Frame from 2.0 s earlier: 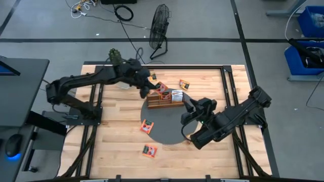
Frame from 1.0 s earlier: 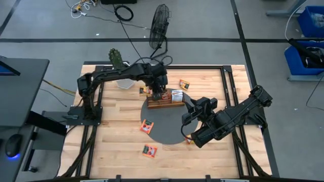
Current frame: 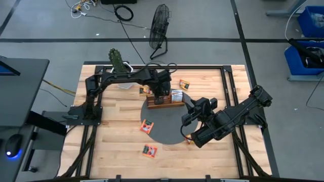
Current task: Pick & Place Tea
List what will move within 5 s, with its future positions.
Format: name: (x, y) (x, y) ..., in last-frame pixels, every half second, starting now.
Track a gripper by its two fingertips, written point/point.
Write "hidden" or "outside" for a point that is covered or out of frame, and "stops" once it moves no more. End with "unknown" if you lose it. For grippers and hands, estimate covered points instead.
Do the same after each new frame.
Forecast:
robot's left gripper: (162, 95)/(162, 96) (163, 96)/(163, 96) (161, 93)/(163, 97) (163, 89)/(165, 94) (167, 90)/(167, 93) (150, 89)/(151, 92) (137, 89)/(137, 92) stops
robot's right gripper: (186, 103)/(191, 100) (186, 103)/(191, 100) (186, 101)/(191, 98) (186, 100)/(191, 97) (186, 101)/(191, 98) (177, 97)/(178, 95) (159, 109)/(159, 109) (162, 117)/(163, 117) (154, 121)/(159, 120) (147, 123)/(153, 122) (149, 124)/(155, 122)

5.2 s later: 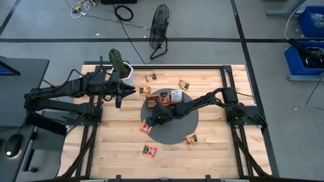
orange tea packet: (147, 126) (144, 128) (144, 128) (143, 128) (145, 125) (149, 120) (153, 117) (156, 116) (158, 115) (158, 115) (161, 106)
robot's left gripper: (136, 88)/(136, 91) (136, 88)/(136, 91) (136, 88)/(136, 91) (136, 88)/(136, 91) (136, 88)/(136, 91) (136, 88)/(136, 91) (141, 97)/(140, 102) (150, 104)/(149, 111) (155, 107)/(154, 114) (156, 112)/(155, 114) (156, 104)/(156, 104)
robot's right gripper: (149, 124)/(155, 122) (147, 125)/(152, 124) (147, 126)/(151, 125) (148, 124)/(148, 124) (147, 122)/(147, 122) (152, 118)/(152, 118) (159, 111)/(159, 111) (160, 110)/(160, 110) (160, 110)/(160, 110) (160, 110)/(160, 110) (163, 106)/(164, 104)

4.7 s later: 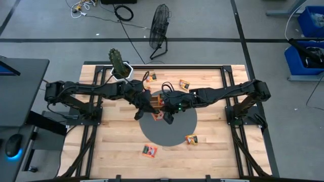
orange tea packet: (158, 115) (163, 101) (160, 94) (162, 97) (163, 99) stops
robot's left gripper: (156, 112)/(156, 112) (157, 98)/(157, 98) (157, 91)/(157, 91) (160, 92)/(160, 92) (162, 97)/(162, 97) (162, 99)/(162, 99) (161, 97)/(162, 100) (162, 91)/(163, 95) (160, 85)/(161, 89) (152, 84)/(153, 88) (151, 84)/(151, 88)
robot's right gripper: (160, 109)/(160, 109) (165, 101)/(168, 98) (174, 83)/(179, 79) (178, 83)/(183, 80) (180, 82)/(185, 78) (181, 81)/(186, 78) (181, 81)/(187, 77) (181, 81)/(187, 77) (181, 86)/(186, 83) (181, 100)/(185, 96) (179, 108)/(183, 104)

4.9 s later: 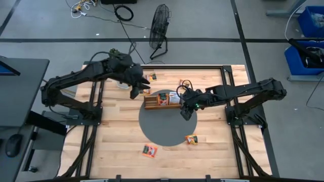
robot's left gripper: (150, 84)/(150, 88) (143, 89)/(142, 93) (140, 99)/(139, 102) (137, 109)/(137, 112) (137, 114)/(136, 117) (137, 114)/(136, 117) (136, 114)/(135, 118) (133, 120)/(132, 123) (139, 132)/(138, 136) (138, 139)/(139, 142) (140, 143)/(142, 145)
robot's right gripper: (180, 109)/(184, 104) (175, 110)/(179, 106) (167, 121)/(170, 117) (160, 137)/(163, 133) (157, 147)/(161, 146) (156, 150)/(161, 151) (154, 146)/(158, 147) (151, 150)/(153, 149) (169, 133)/(169, 133) (181, 129)/(181, 129) (182, 128)/(183, 128)

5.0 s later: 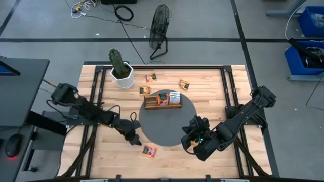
orange tea packet: (149, 151) (149, 151) (153, 155) (153, 155) (154, 155) (154, 155) (154, 155) (154, 155) (155, 153) (155, 149) (155, 147)
robot's left gripper: (140, 143)/(142, 145) (142, 144)/(145, 147) (148, 149)/(151, 152) (150, 148)/(150, 148) (149, 156)/(149, 156) (152, 157)/(150, 162) (153, 149)/(150, 156) (150, 155)/(146, 161) (151, 152)/(149, 157) (150, 151)/(150, 151) (153, 148)/(153, 149)

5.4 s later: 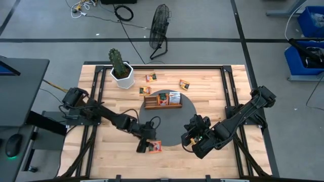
orange tea packet: (155, 147) (155, 147) (155, 146) (157, 144) (163, 141) (169, 136) (174, 130) (174, 131) (174, 126) (175, 111) (176, 97)
robot's left gripper: (155, 141)/(154, 147) (157, 138)/(154, 146) (155, 139)/(152, 146) (153, 142)/(153, 142) (159, 139)/(159, 139) (170, 132)/(170, 132) (172, 126)/(172, 126) (172, 126)/(172, 126) (171, 120)/(171, 123) (163, 87)/(164, 95) (163, 86)/(162, 93)
robot's right gripper: (184, 126)/(185, 126) (184, 126)/(184, 125) (183, 126)/(184, 125) (183, 126)/(184, 125) (180, 126)/(181, 125) (176, 133)/(179, 130) (177, 133)/(182, 129) (176, 132)/(179, 129) (176, 126)/(176, 126) (180, 108)/(180, 108) (176, 99)/(176, 99)

